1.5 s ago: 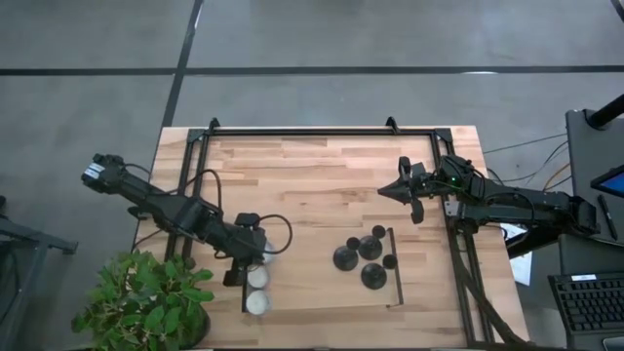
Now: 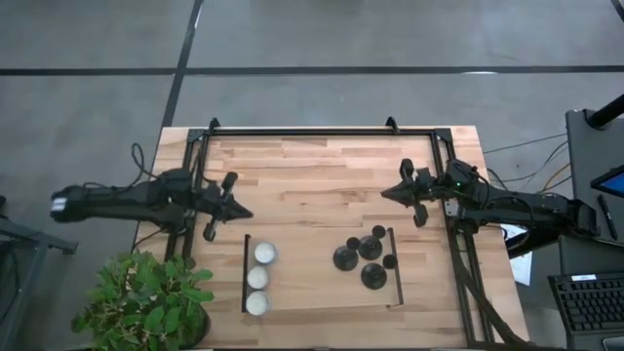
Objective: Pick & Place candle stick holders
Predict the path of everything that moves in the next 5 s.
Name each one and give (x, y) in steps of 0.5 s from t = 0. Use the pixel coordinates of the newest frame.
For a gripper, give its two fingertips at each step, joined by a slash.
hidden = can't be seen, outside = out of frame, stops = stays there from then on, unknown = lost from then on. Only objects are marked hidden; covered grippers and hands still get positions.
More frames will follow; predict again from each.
robot's left gripper: (252, 216)/(252, 216) (243, 207)/(243, 207) (245, 204)/(245, 204) stops
robot's right gripper: (381, 196)/(381, 196) (388, 187)/(388, 187) (394, 194)/(394, 194) stops

